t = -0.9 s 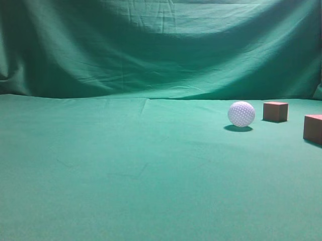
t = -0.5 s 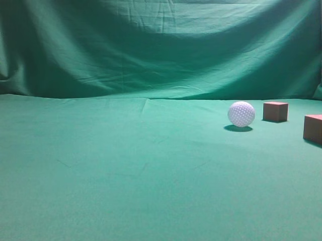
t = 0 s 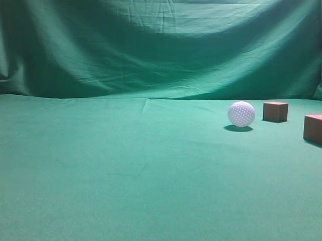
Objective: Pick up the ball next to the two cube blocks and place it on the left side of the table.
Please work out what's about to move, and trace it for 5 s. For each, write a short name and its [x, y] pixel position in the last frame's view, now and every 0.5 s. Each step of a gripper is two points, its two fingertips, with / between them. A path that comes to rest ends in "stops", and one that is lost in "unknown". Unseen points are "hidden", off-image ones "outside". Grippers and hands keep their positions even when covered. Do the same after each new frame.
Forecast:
white golf ball: [242, 114] [242, 114] [242, 114] [242, 114] [242, 114] [243, 114] [245, 114] [147, 44] [35, 75] [6, 106] [5, 110]
robot's right gripper: outside outside outside outside [256, 33]/[264, 34] [221, 89]/[254, 92] [227, 123]/[246, 122] [143, 50]/[157, 55] outside/[20, 75] outside/[4, 115] outside/[17, 45]

